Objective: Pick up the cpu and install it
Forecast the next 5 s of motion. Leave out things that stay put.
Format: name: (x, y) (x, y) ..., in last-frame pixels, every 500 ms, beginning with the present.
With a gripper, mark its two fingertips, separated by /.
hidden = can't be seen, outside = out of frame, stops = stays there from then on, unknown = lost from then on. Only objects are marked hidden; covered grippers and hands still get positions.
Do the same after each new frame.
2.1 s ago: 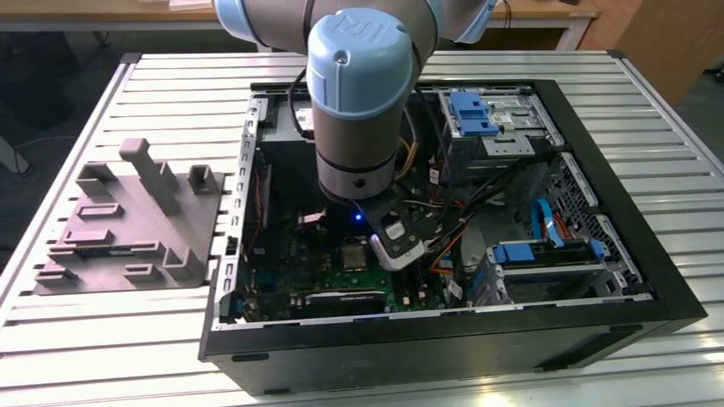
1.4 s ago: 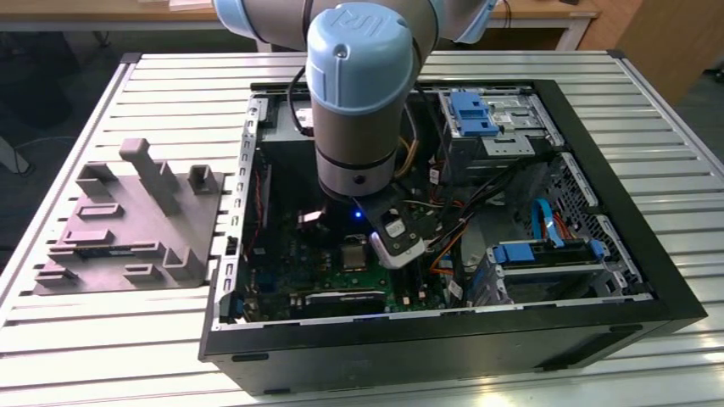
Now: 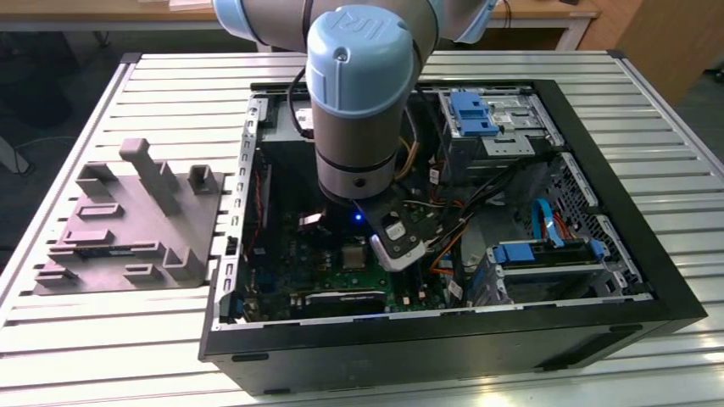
metal CPU socket retention bracket: (354, 251) (354, 250) (354, 245) (354, 239) (354, 235) (354, 234) (354, 234) (354, 234) (354, 234) (354, 231) (353, 227)
gripper: (370, 260)/(346, 262) (372, 259)/(343, 262) (372, 254)/(343, 257) (370, 250)/(345, 252) (363, 250)/(353, 251) (358, 251)/(357, 251) (358, 251)/(357, 251) (358, 251)/(357, 251) (358, 251)/(357, 251) (358, 248)/(357, 248) (358, 240)/(357, 240)

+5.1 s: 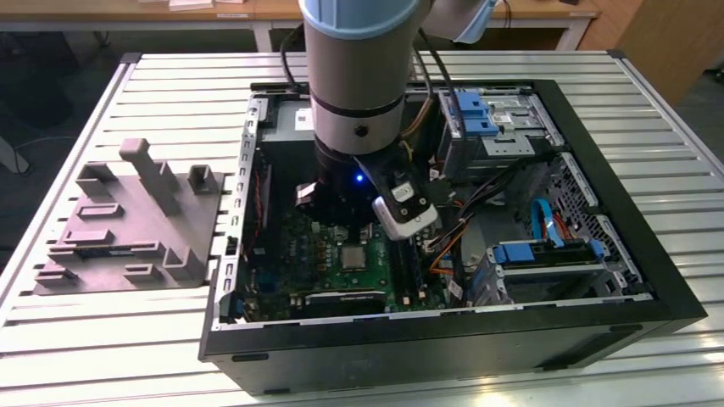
gripper: (358, 239)/(357, 239) (358, 240)/(357, 240) (358, 240)/(357, 240) (357, 240)/(357, 240) (357, 241)/(357, 241) (357, 241)/(357, 241) (359, 238)/(358, 238) (363, 229)/(363, 229) stops

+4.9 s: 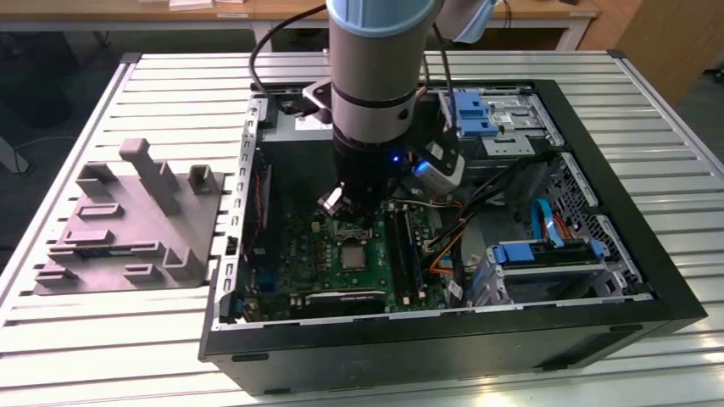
gripper: (368, 227)/(368, 227) (372, 226)/(372, 227) (377, 219)/(377, 219) (378, 215)/(377, 215) (378, 215)/(377, 215) (378, 215)/(377, 215) (377, 212)/(377, 213) (375, 212)/(375, 212) (377, 212)/(377, 212) (379, 208)/(379, 208) (381, 203)/(381, 203)

